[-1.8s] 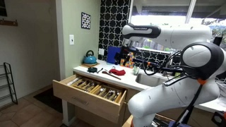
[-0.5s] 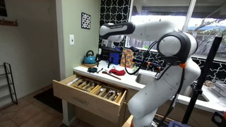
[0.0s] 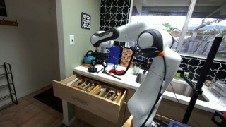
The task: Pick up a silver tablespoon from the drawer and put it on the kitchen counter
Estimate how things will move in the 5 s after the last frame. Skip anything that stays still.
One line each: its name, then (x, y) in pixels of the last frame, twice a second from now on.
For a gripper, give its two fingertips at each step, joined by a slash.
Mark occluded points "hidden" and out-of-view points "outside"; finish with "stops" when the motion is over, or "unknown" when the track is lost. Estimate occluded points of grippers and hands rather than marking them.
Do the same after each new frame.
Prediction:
gripper: (104, 71)/(95, 70) (103, 72)/(94, 71) (103, 72)/(94, 71) (102, 73)/(95, 73) (102, 79)/(96, 79) (102, 79)/(96, 79) (100, 81)/(94, 80) (96, 83)/(91, 82) (94, 84)/(89, 84) (93, 86)/(89, 85) (92, 86)/(89, 85)

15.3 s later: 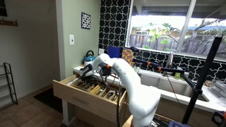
silver tablespoon: (90, 86) (90, 86) (90, 86) (90, 86) (90, 85) (90, 82) (92, 79) (96, 76) (101, 73) (103, 71) (103, 71)
gripper: (91, 83)/(85, 83) (90, 84)/(85, 83) (91, 84)/(86, 83) (88, 83)/(87, 83) (88, 82)/(87, 82) (90, 80)/(89, 80) (92, 82)/(91, 82) (99, 76)/(98, 76) (105, 72)/(104, 72) (108, 73)/(108, 73) (106, 71)/(106, 70)

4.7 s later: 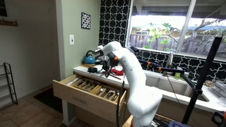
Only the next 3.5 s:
gripper: (108, 73)/(108, 73) (105, 69)/(105, 68) (104, 70)/(104, 69) (104, 70)/(103, 70) (104, 69)/(100, 67) (103, 66)/(98, 64) (104, 66)/(98, 65) (105, 67)/(98, 67)

